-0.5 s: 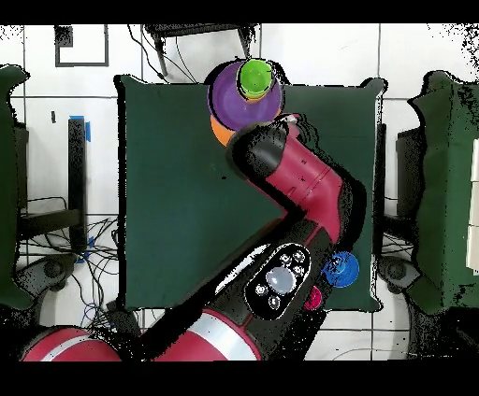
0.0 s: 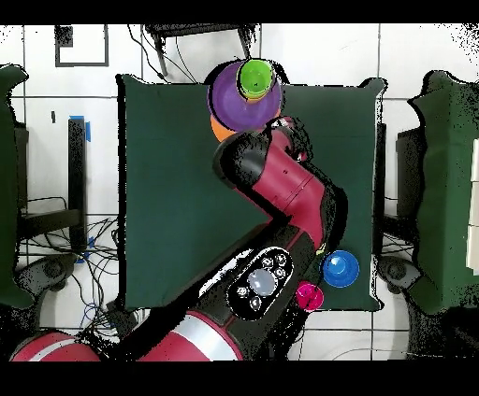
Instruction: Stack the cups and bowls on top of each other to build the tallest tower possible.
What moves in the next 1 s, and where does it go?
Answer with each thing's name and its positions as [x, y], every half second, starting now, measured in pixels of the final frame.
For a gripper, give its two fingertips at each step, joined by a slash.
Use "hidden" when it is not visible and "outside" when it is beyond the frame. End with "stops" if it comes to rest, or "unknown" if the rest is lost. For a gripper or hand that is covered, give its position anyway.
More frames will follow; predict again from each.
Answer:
gripper: [299, 126]/[305, 142] [287, 138]/[292, 154] [275, 151]/[279, 167]

